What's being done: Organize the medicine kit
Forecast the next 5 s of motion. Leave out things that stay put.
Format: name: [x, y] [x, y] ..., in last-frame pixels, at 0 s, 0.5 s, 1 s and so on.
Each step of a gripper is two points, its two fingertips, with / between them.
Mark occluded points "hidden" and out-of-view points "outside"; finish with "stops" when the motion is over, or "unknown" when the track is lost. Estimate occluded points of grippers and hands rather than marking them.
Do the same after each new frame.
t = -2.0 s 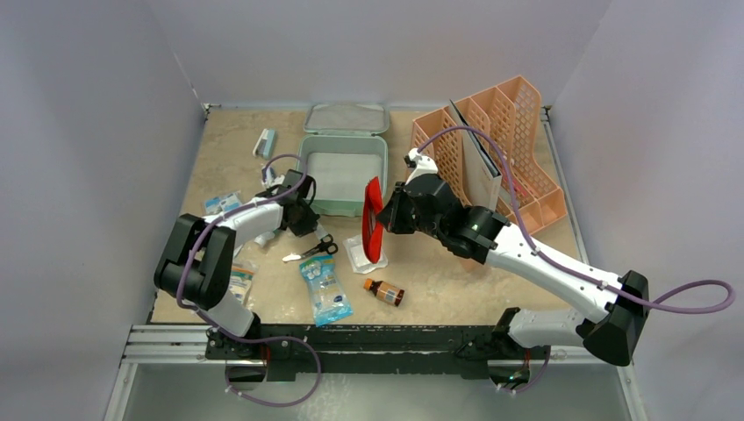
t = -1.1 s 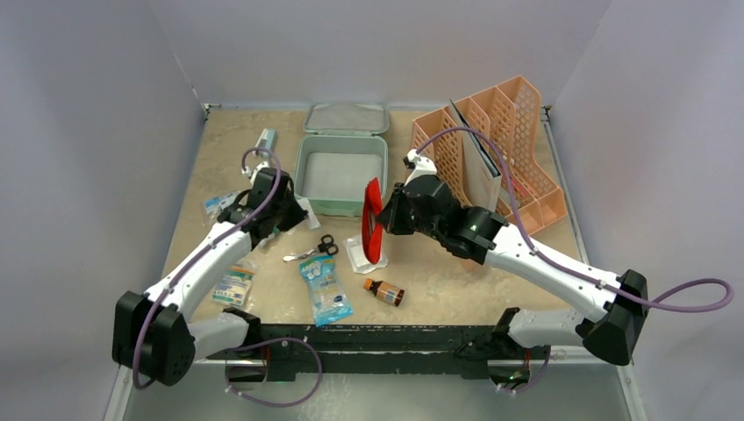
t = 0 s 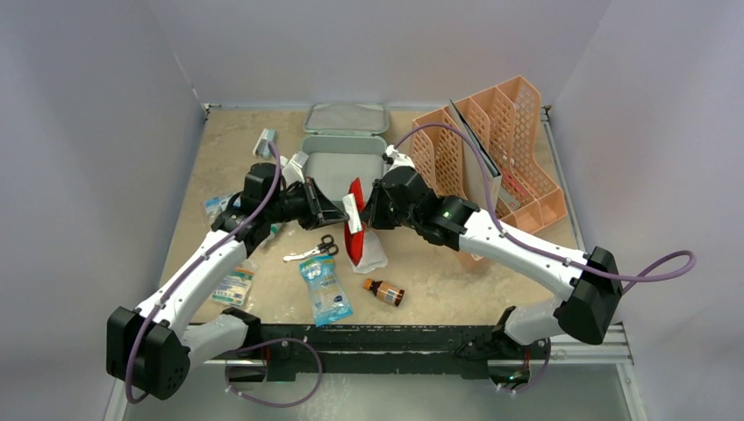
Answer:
robot's left gripper: [347, 216]/[348, 215] [342, 216]/[343, 216] [339, 217]/[347, 214] [290, 224]/[313, 210] [236, 238]/[248, 217] [232, 237]/[235, 219] [236, 244]/[237, 225] [237, 246]/[238, 232] [239, 237]/[239, 235] [233, 243]/[233, 222] [238, 247]/[234, 228]

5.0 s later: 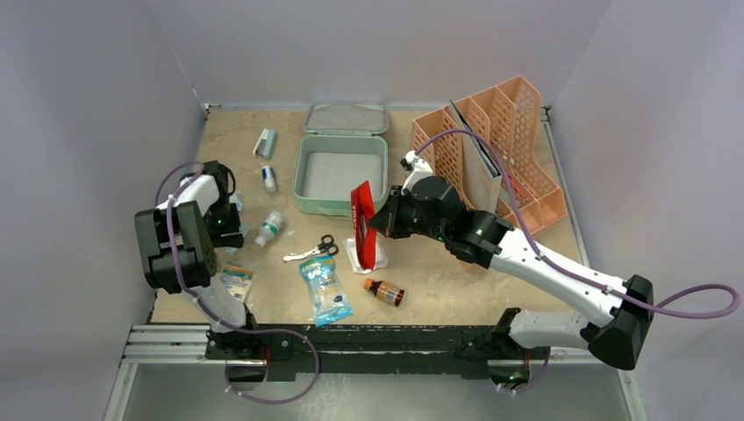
pale blue bandage strip packet: [234, 240] [230, 241] [227, 241] [240, 230] [252, 222] [253, 223] [253, 223] [253, 223] [253, 222] [251, 219] [261, 209]
robot's left gripper: [238, 247]/[234, 228] [238, 241]/[236, 235] [236, 236]/[235, 235] [233, 225]/[233, 223] [251, 180]/[251, 178] [231, 202]/[238, 186] [242, 228]/[242, 215] [242, 233]/[243, 218] [244, 228]/[245, 214] [245, 224]/[245, 222] [237, 193]/[238, 191]

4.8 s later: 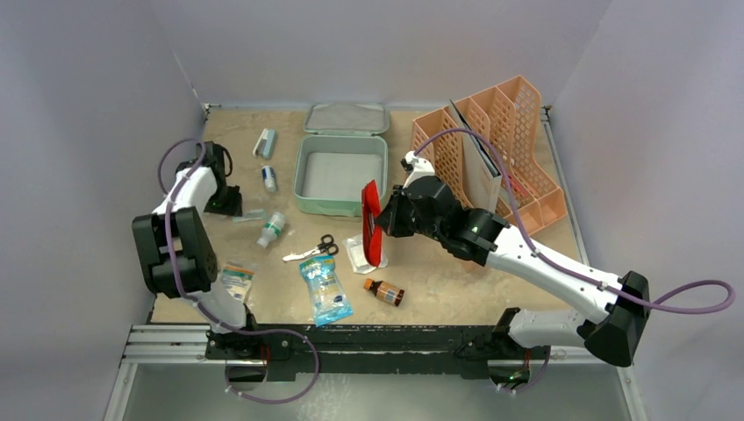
red first aid pouch: [372, 223] [367, 229] [358, 234] [350, 228] [349, 223] [346, 225] [359, 220] [366, 237] [367, 254] [367, 261] [365, 264]
pale blue bandage strip packet: [248, 215] [288, 197] [322, 197] [345, 220] [346, 222] [348, 224] [358, 224] [368, 244] [373, 262] [373, 269] [372, 272]
robot's left gripper: [239, 215]/[240, 214] [271, 158]/[272, 157] [321, 182]/[321, 182] [347, 207]/[347, 207] [347, 215]/[348, 215] [344, 216]/[351, 215] [340, 206]/[349, 207] [332, 206]/[340, 216] [322, 223]/[327, 246] [334, 225]/[334, 247] [336, 241]/[335, 246]
robot's right gripper: [376, 220]/[376, 220] [372, 222]/[372, 222] [361, 229]/[361, 229] [354, 221]/[354, 221] [353, 215]/[353, 215] [352, 219]/[352, 219] [364, 215]/[364, 215] [373, 231]/[373, 231] [377, 249]/[377, 249] [378, 255]/[378, 255] [377, 257]/[377, 257]

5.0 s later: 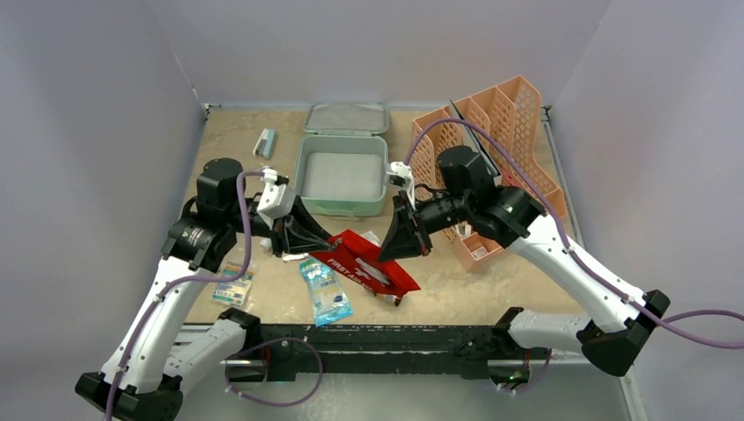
red first aid pouch: [365, 264] [357, 251] [341, 200] [333, 194] [328, 194] [326, 200] [324, 201] [324, 197] [323, 188] stops
robot's left gripper: [337, 241]/[335, 247] [336, 235]/[335, 237] [321, 193]/[323, 195] [317, 186]/[319, 187] [318, 188]/[319, 189] [314, 190]/[315, 192] [315, 192]/[316, 194] [316, 186]/[317, 188] [316, 177]/[317, 178] stops
robot's right gripper: [377, 257]/[377, 257] [370, 244]/[371, 239] [354, 212]/[363, 205] [329, 194]/[337, 191] [313, 191]/[318, 189] [315, 189]/[315, 189] [321, 193]/[327, 190] [321, 196]/[333, 186] [321, 181]/[336, 158] [318, 178]/[328, 155] [320, 171]/[330, 153]

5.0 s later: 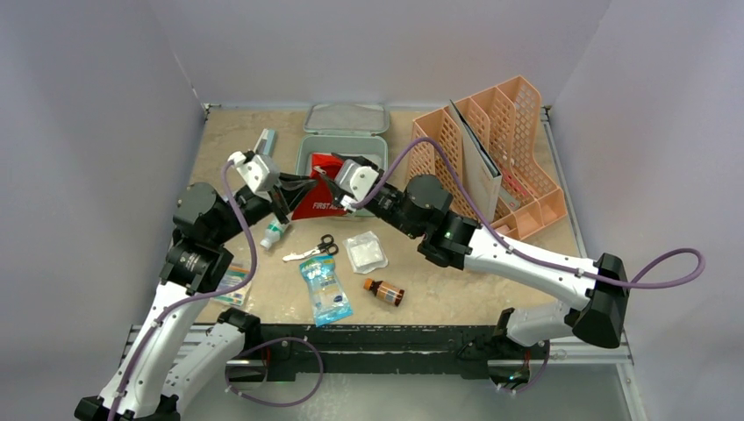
red first aid pouch: [327, 187] [325, 188] [325, 188] [327, 191] [322, 195] [322, 201] [324, 203] [324, 204] [324, 202] [323, 199] [323, 193]
robot's right gripper: [320, 172]/[330, 153] [321, 177]/[323, 173] [316, 182]/[321, 176] [318, 181]/[318, 181] [325, 184]/[325, 184] [328, 188]/[328, 188] [331, 191]/[331, 191] [335, 191]/[335, 191] [334, 196]/[334, 196] [348, 189]/[353, 180] [326, 202]/[334, 184]

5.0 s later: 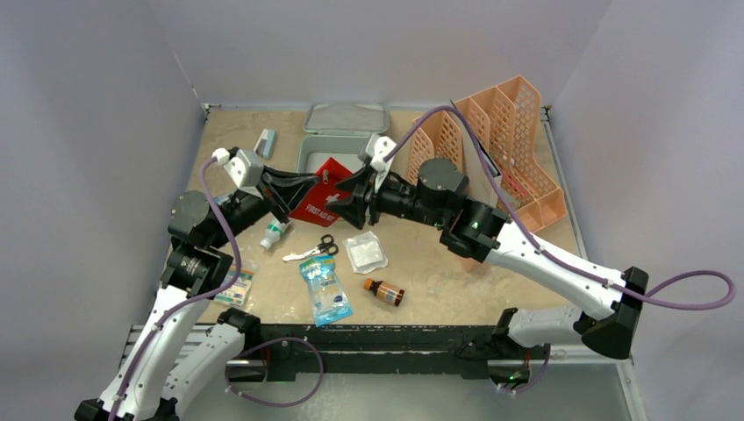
robot's right gripper: [326, 202]/[335, 184] [323, 185]/[333, 161] [317, 181]/[324, 164] [323, 177]/[324, 174] [325, 178]/[327, 174] [327, 191]/[333, 179] [322, 185]/[328, 175] [316, 183]/[322, 174] [316, 189]/[323, 182] [308, 188]/[313, 183] [307, 188]/[311, 183]

